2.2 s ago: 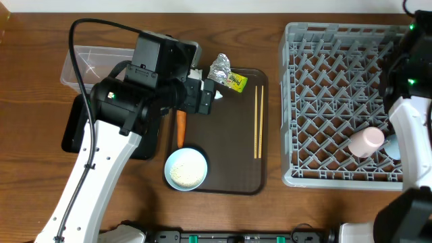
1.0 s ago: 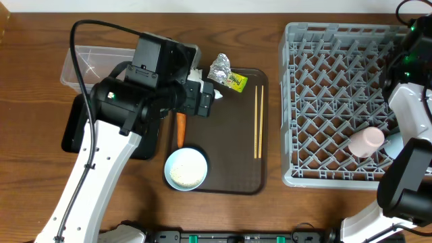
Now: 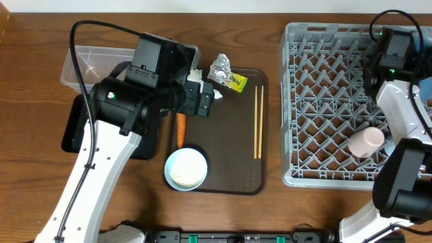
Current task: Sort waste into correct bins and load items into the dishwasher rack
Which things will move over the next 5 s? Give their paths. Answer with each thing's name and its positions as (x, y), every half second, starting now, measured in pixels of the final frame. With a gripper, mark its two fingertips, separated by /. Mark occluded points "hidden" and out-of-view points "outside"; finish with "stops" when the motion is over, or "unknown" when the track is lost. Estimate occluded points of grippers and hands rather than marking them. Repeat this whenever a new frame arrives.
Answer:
large dark blue bowl: (408, 82) hidden hidden hidden (379, 93) stops
robot's left gripper: (177, 85)/(212, 95) (177, 85)/(212, 95) (171, 85)/(207, 96) (170, 85)/(206, 96) (164, 99)/(197, 107) (148, 106)/(181, 107) (165, 83)/(194, 85) (187, 74)/(211, 80) (197, 90)/(203, 92) (177, 64)/(178, 64) (135, 60)/(156, 61)
robot's right gripper: (406, 77)/outside (408, 64)/outside (358, 62)/(401, 58) (296, 79)/(327, 76) (259, 100)/(275, 97) (248, 102)/(267, 100) (257, 98)/(283, 98) (299, 80)/(330, 88) (297, 84)/(327, 92) stops

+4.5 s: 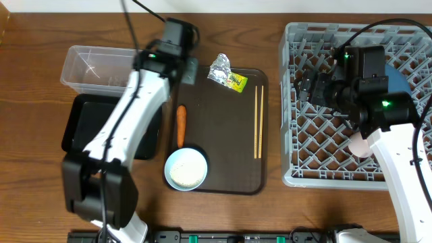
foil and yellow-green wrapper: (226, 74) (226, 74) (226, 74) (232, 78) (233, 79) (202, 67) (154, 64) (151, 73) (149, 74) (149, 74) hidden
robot's left gripper: (177, 64)/(178, 64) (135, 60)/(156, 61) (195, 46)/(215, 53) (211, 68)/(228, 76) (227, 80)/(228, 80) (187, 52)/(188, 53) (133, 61)/(144, 62) (120, 63)/(149, 65) (138, 78)/(162, 80) (144, 112)/(166, 113) (179, 146)/(195, 150)
robot's right gripper: (297, 83)/(327, 90) (297, 83)/(327, 90) (297, 83)/(327, 91) (297, 86)/(327, 94) (297, 88)/(327, 95) (297, 88)/(327, 96) (297, 88)/(327, 96) (297, 84)/(327, 91) (278, 92)/(306, 92) (250, 106)/(274, 105) (266, 91)/(292, 93)

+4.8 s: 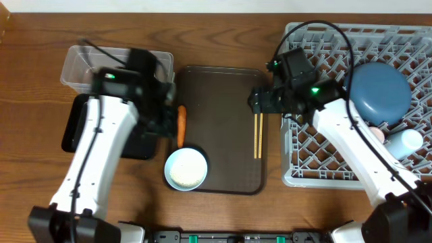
small light blue bowl: (186, 169) (186, 169) (186, 169) (185, 169) (182, 166) (166, 143) (152, 127) (140, 121) (144, 116) stops
brown food scrap: hidden hidden hidden (138, 127) (138, 127) hidden hidden (132, 132) (133, 138) stops
robot's left gripper: (159, 130)/(177, 132) (195, 168)/(208, 173) (198, 176)/(209, 182) (200, 176)/(206, 179) (200, 178)/(201, 178) (198, 149)/(199, 149) (164, 117)/(164, 117) (129, 108)/(129, 107) (128, 107)/(129, 106) (145, 119)/(155, 118) (140, 117)/(156, 118)
robot's right gripper: (252, 100)/(277, 100) (290, 85)/(317, 92) (292, 87)/(319, 94) (292, 85)/(319, 91) (292, 84)/(319, 91) (293, 81)/(321, 86) (297, 75)/(330, 78) (297, 76)/(330, 78) (297, 77)/(330, 80) stops

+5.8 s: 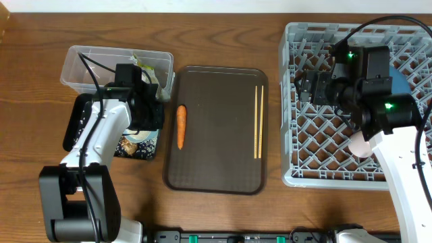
small light blue bowl: (140, 122) (139, 120) (136, 120) (133, 121) (132, 121) (132, 121) (131, 121) stops
shallow black bin: (113, 126) (113, 127) (109, 127) (105, 128) stops
brown food scrap: (128, 145) (129, 145) (124, 145) (121, 146) (120, 146) (120, 146) (119, 147) (118, 148) stops
robot's left gripper: (157, 122)/(158, 122) (157, 125)/(161, 125) (155, 124)/(156, 124) (147, 125)/(151, 125) (144, 122)/(148, 122) (146, 112)/(151, 112) (146, 115)/(150, 115) (143, 115)/(147, 115) (140, 117)/(146, 117) (139, 122)/(145, 122) (142, 121)/(143, 121)

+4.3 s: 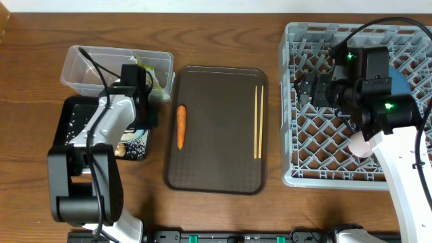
small light blue bowl: (128, 123) (128, 123) (128, 122) (120, 118) (121, 117) (126, 115) (127, 118) (124, 124) (123, 125) (115, 127) (111, 127)
robot's left gripper: (139, 123)/(145, 123) (142, 120)/(143, 120) (143, 122)/(144, 122) (127, 107)/(127, 107) (125, 113)/(125, 112) (124, 110)/(124, 110) (125, 117)/(126, 117) (120, 113)/(120, 113) (125, 114)/(126, 114) (120, 123)/(120, 123) (118, 126)/(125, 124)

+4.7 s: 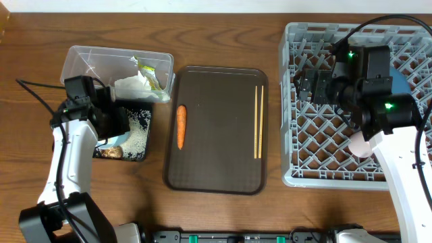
small light blue bowl: (111, 128) (112, 126) (113, 125) (114, 125) (115, 126) (117, 132) (121, 130) (125, 127) (122, 125) (123, 124) (125, 122)
robot's left gripper: (119, 125)/(122, 124) (120, 128)/(128, 126) (132, 129)/(139, 128) (133, 133)/(137, 132) (134, 132)/(137, 132) (135, 132)/(135, 132) (132, 103)/(132, 103) (127, 121)/(127, 121) (118, 122)/(118, 122) (119, 119)/(119, 119) (124, 117)/(125, 117)

